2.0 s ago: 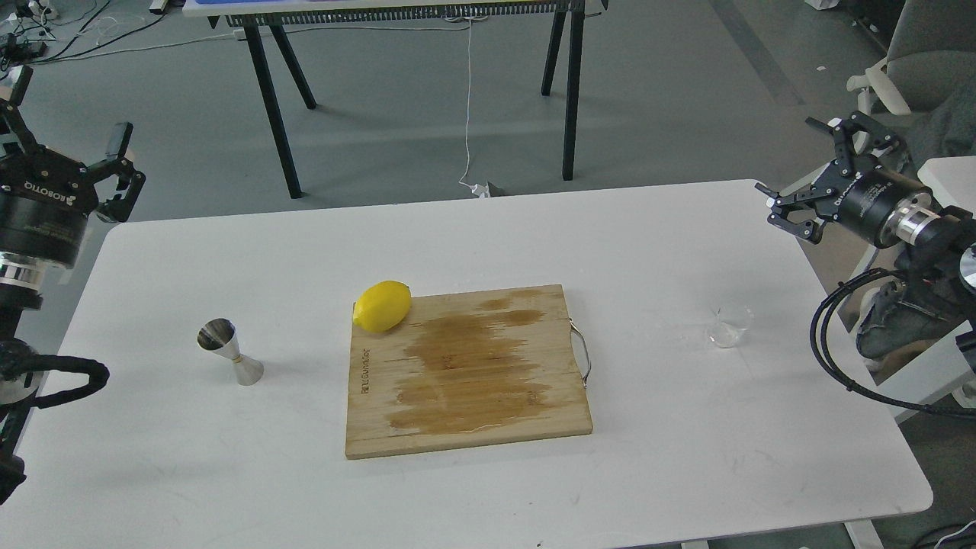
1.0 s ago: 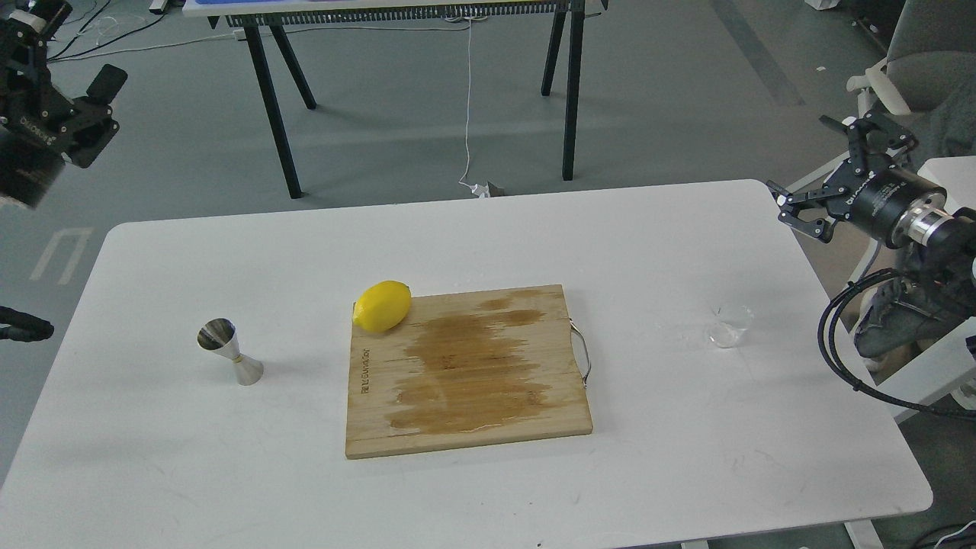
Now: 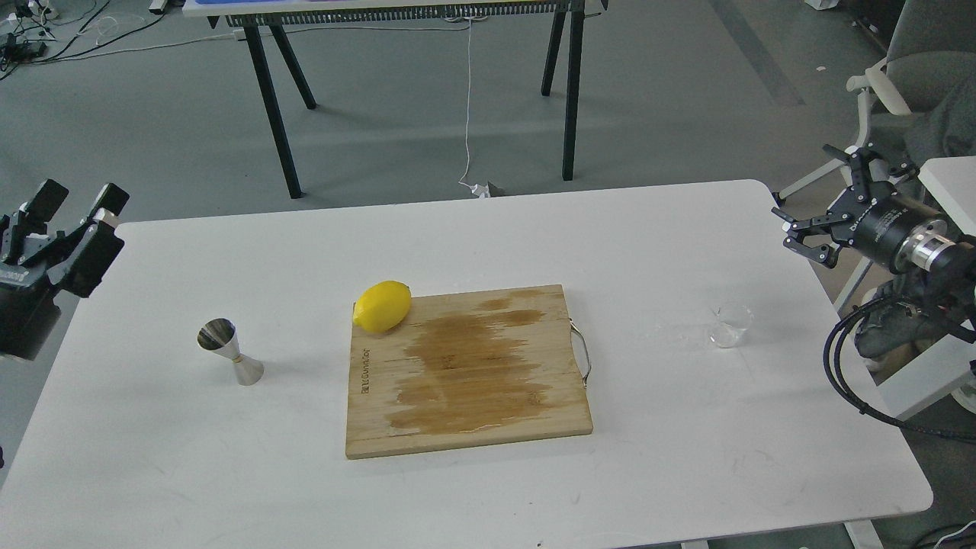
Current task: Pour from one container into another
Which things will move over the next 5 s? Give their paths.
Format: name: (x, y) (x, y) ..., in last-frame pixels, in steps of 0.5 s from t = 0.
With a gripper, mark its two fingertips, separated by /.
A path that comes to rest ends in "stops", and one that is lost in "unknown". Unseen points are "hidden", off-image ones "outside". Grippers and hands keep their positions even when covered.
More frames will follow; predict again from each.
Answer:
steel jigger: (230, 351) (230, 351) (231, 349) (233, 346) (235, 343) (235, 343) (235, 343) (230, 340) (232, 231) (405, 271) (466, 321)
robot's left gripper: (111, 193)/(47, 185) (184, 333)/(123, 317) (243, 383)/(188, 372) (273, 361)/(221, 353) (261, 350)/(208, 344) (272, 340)/(221, 336) (266, 329)/(228, 328) (242, 327)/(240, 327) (243, 233)/(240, 233) (438, 265)/(435, 263) (491, 318)/(488, 315)
robot's right gripper: (825, 148)/(776, 203) (824, 158)/(777, 213) (829, 159)/(781, 213) (850, 155)/(800, 210) (851, 160)/(801, 215) (861, 167)/(810, 221) (863, 171)/(812, 225) (862, 173)/(811, 227) (863, 174)/(812, 228) stops

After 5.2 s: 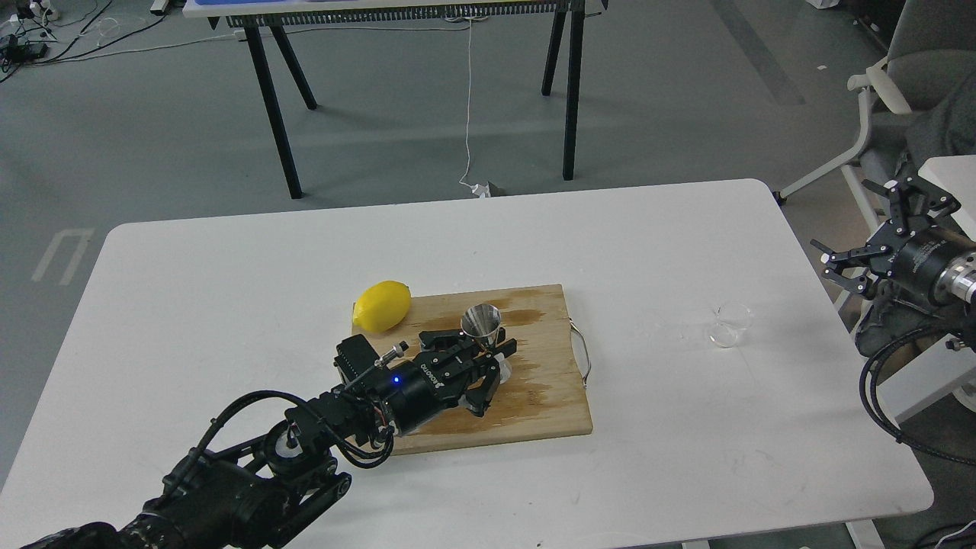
steel jigger: (486, 342) (478, 349) (471, 356) stops
robot's left gripper: (504, 332)/(500, 328) (485, 340)/(476, 332) (488, 351)/(458, 324) (479, 362)/(440, 326) (445, 371)/(406, 336) (373, 322)/(331, 288) (263, 235)/(233, 258) (145, 151)/(163, 206) (162, 175)/(182, 229) (161, 194)/(180, 247) (166, 197)/(184, 250)
robot's right gripper: (864, 181)/(815, 234) (864, 179)/(814, 233) (864, 180)/(814, 233) (864, 180)/(814, 233) (861, 181)/(811, 234) (859, 182)/(809, 235) (809, 198)/(764, 249) (768, 183)/(716, 224) (826, 198)/(765, 229) (822, 293)/(768, 310) (806, 325)/(754, 338)

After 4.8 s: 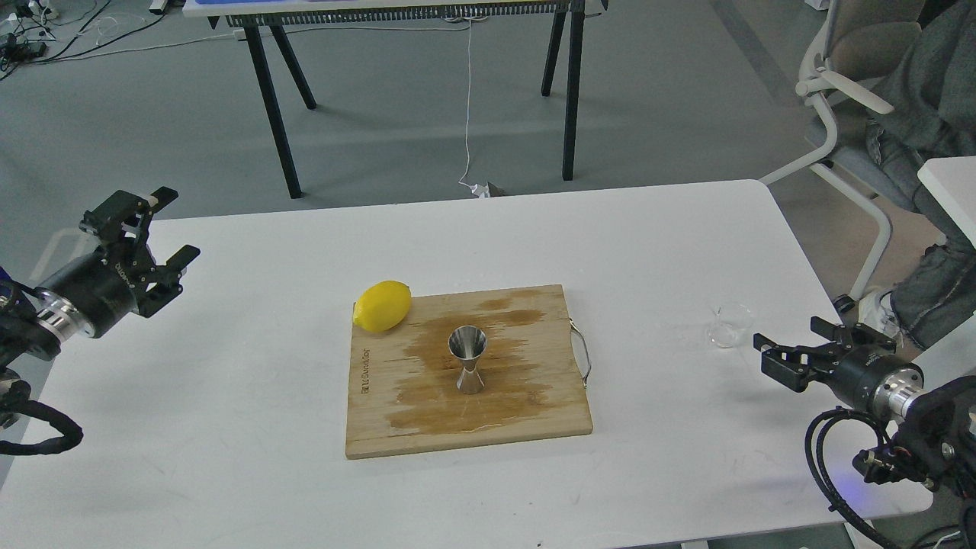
small clear glass cup: (730, 325) (730, 325) (730, 325) (730, 325) (730, 325) (730, 325) (724, 326) (703, 289) (655, 239) (566, 221) (501, 254)
robot's left gripper: (165, 197)/(184, 249) (167, 202)/(185, 254) (171, 208)/(188, 260) (173, 210)/(190, 262) (175, 211)/(193, 263) (176, 212)/(193, 263) (173, 217)/(190, 268) (173, 217)/(190, 268) (191, 220)/(207, 271) (219, 222)/(236, 272) (225, 225)/(241, 275)
robot's right gripper: (809, 317)/(757, 331) (805, 325)/(752, 336) (781, 318)/(729, 329) (765, 315)/(715, 326) (745, 313)/(698, 324) (733, 311)/(691, 321) (725, 316)/(698, 323) (713, 311)/(699, 316) (652, 223)/(641, 234) (532, 182)/(530, 200) (475, 224)/(479, 242)

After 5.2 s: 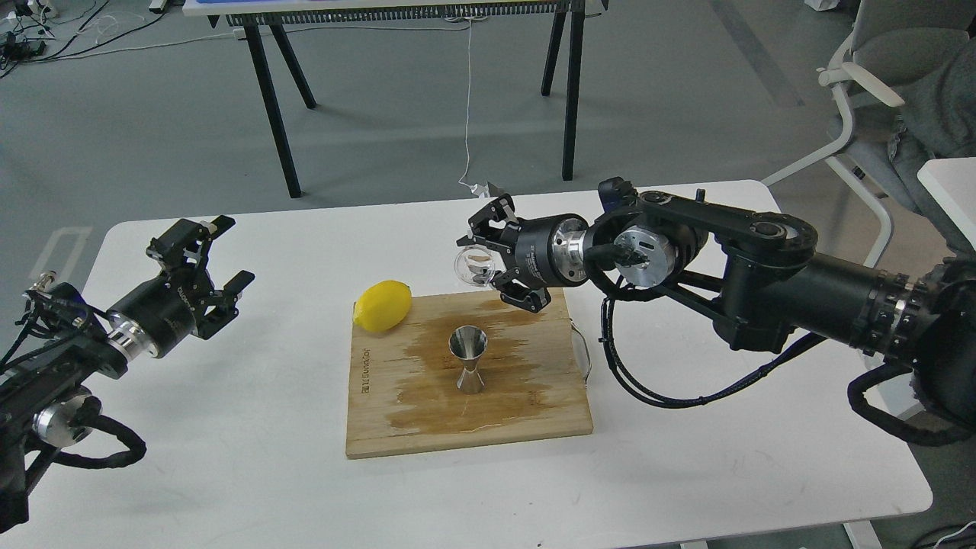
small clear glass cup: (477, 265) (470, 282) (469, 293) (472, 297) (469, 295) (464, 293) (458, 291) (458, 289) (452, 286) (457, 266) (564, 155)
robot's right gripper: (470, 244)/(476, 261) (460, 257)/(471, 271) (457, 275)/(470, 286) (456, 278)/(470, 287) (453, 280)/(468, 287) (447, 279)/(461, 283) (444, 279)/(458, 281) (443, 277)/(456, 278) (441, 275)/(453, 275) (437, 271)/(449, 271) (445, 216)/(456, 222)

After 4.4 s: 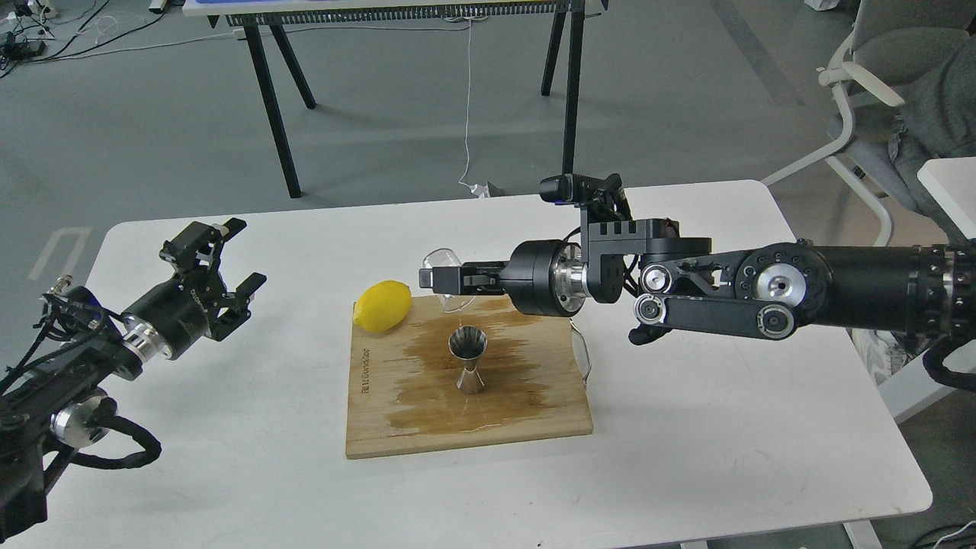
small clear glass cup: (445, 279) (552, 168) (665, 72) (856, 201) (793, 277) (751, 302) (732, 307) (723, 310) stops
robot's right gripper: (436, 271)/(449, 270) (440, 239)/(452, 242) (704, 41)/(691, 55) (855, 196)/(840, 198) (786, 278)/(773, 280) (741, 295)/(725, 297) (739, 296)/(711, 300) (728, 302)/(695, 309) (736, 301)/(691, 310) (723, 303)/(698, 307) (714, 305)/(708, 306)

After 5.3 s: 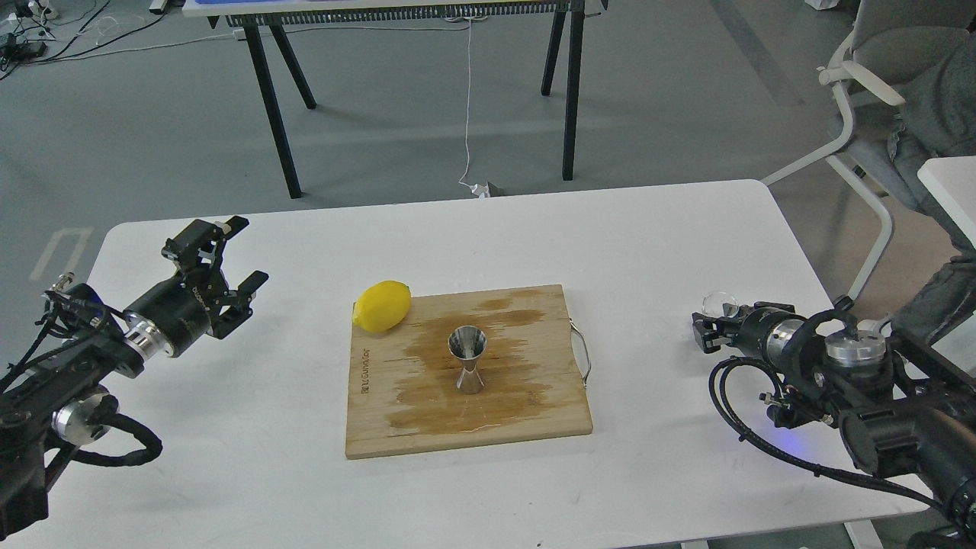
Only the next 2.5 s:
robot's left gripper: (239, 225)/(255, 275) (240, 224)/(255, 274) (240, 225)/(255, 274) (240, 225)/(255, 274) (240, 225)/(255, 274) (221, 190)/(239, 241)
robot's right gripper: (723, 304)/(697, 312) (729, 302)/(691, 315) (737, 299)/(689, 315) (738, 295)/(688, 311) (734, 265)/(683, 281) (762, 97)/(702, 136)

